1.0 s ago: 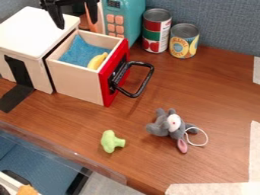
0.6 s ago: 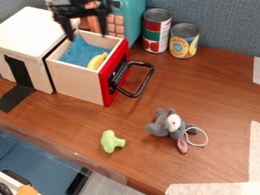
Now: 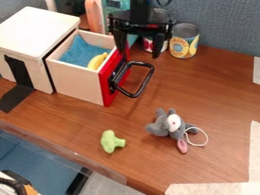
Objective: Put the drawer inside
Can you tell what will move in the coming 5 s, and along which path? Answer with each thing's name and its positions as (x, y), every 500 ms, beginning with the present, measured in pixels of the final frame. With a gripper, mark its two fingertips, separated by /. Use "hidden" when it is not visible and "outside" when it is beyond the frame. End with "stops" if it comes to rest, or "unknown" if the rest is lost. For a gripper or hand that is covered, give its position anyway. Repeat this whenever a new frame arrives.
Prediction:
wooden drawer with red front and black handle: (92, 68) (92, 68) (92, 68) (91, 69) (86, 71) (84, 67) (82, 64) (71, 61) (59, 58) (50, 57) (47, 57)
black robot gripper: (121, 52)/(155, 57) (131, 73)/(161, 82) (138, 80)/(159, 88) (141, 83)/(148, 87) (138, 80)/(145, 84) (137, 73)/(144, 76) (137, 66)/(144, 68) (119, 63)/(126, 66) (101, 61)/(108, 64) (90, 61)/(97, 64) (93, 58)/(110, 64)

